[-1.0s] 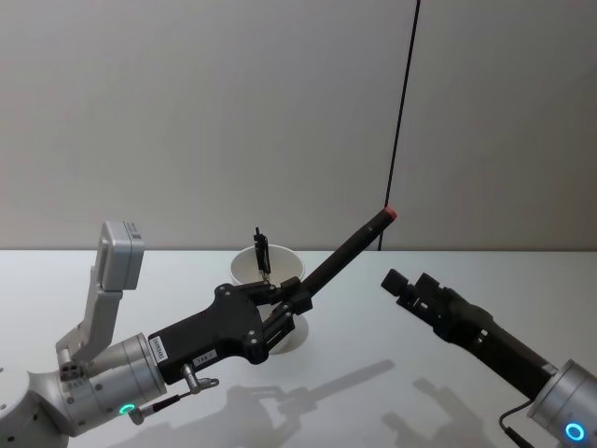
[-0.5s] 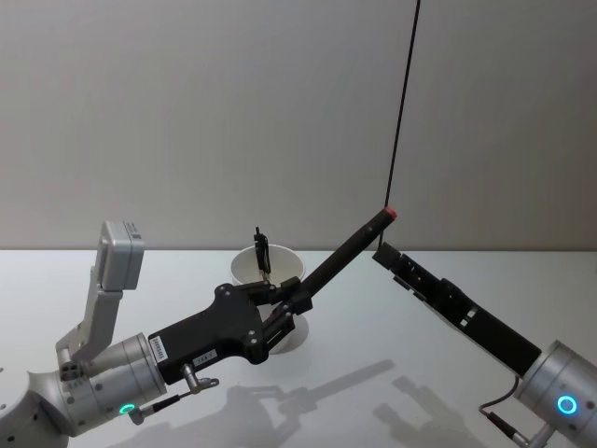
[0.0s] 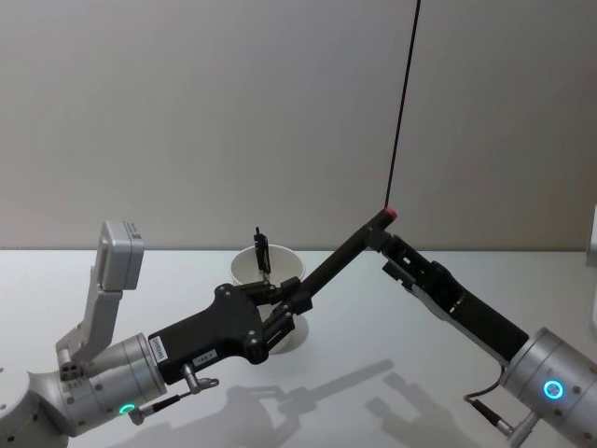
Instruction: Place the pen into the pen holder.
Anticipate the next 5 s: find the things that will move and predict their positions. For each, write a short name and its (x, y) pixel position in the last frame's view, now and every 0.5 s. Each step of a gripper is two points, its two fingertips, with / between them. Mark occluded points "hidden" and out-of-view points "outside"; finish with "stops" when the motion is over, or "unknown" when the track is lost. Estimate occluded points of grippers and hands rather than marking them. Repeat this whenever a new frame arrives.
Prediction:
black marker with red ends: (333, 265) (333, 265) (333, 265) (333, 265) (333, 265) (333, 265) (333, 265) (333, 265) (336, 262) (355, 237) (343, 215)
robot's left gripper: (300, 282)/(307, 292) (300, 282)/(307, 292) (300, 282)/(307, 292) (300, 282)/(307, 292) (300, 282)/(307, 292) (300, 282)/(307, 292) (299, 280)/(309, 293) (293, 269)/(320, 304) (288, 265)/(323, 310) stops
robot's right gripper: (374, 230)/(394, 257) (371, 216)/(393, 247) (363, 210)/(389, 241) (352, 209)/(380, 241) (348, 210)/(373, 237) (354, 217)/(365, 230) (358, 221)/(364, 228) (358, 221)/(364, 228) (359, 218)/(366, 224) (373, 196)/(382, 200) (362, 166)/(371, 169)

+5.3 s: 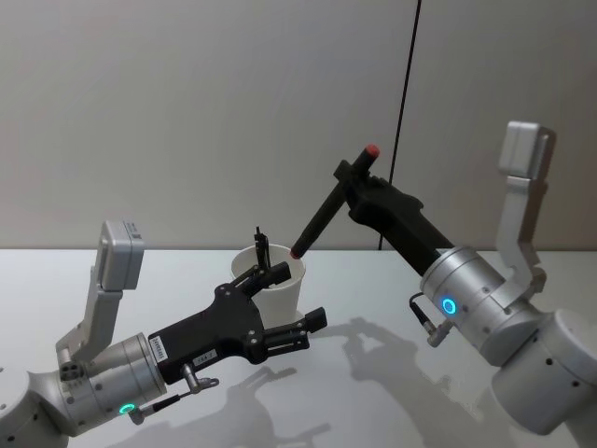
black marker with red ends: (335, 202) (317, 216) (300, 230) (279, 254) (266, 272) stops
robot's left gripper: (288, 265)/(323, 310) (288, 265)/(323, 310) (288, 265)/(323, 310) (288, 265)/(323, 310) (288, 265)/(323, 310) (288, 265)/(323, 310) (287, 266)/(322, 310) (265, 270)/(307, 311) (233, 273)/(281, 311) (195, 273)/(249, 307) (154, 269)/(213, 301)
robot's right gripper: (345, 163)/(355, 164) (314, 174)/(325, 173) (296, 184)/(307, 183) (279, 188)/(309, 183) (266, 191)/(320, 182) (285, 180)/(339, 176) (304, 176)/(358, 175) (327, 219)/(383, 212) (352, 263)/(410, 250) (372, 302)/(433, 284) (375, 307)/(436, 288)

